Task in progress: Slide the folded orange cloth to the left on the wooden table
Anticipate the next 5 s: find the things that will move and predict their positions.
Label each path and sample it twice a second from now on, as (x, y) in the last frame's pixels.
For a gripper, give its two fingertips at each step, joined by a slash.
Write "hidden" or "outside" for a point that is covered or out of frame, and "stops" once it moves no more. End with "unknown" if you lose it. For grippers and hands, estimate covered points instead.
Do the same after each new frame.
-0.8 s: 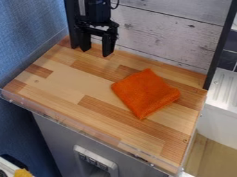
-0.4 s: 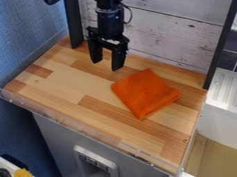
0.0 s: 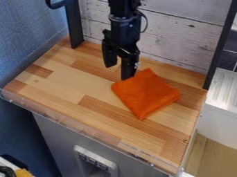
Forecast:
folded orange cloth: (145, 93) (145, 93) (145, 93) (145, 93) (144, 92) (143, 91) (142, 91) (130, 91) (114, 90) stops
black robot gripper: (111, 67)/(127, 79) (128, 70)/(141, 85) (141, 75)/(150, 88) (154, 81)/(158, 91) (158, 86)/(161, 93) (160, 90)/(163, 94) (162, 95)/(165, 95) (149, 91)/(152, 92) (121, 75)/(136, 79) (105, 52)/(124, 57) (95, 38)/(117, 43)

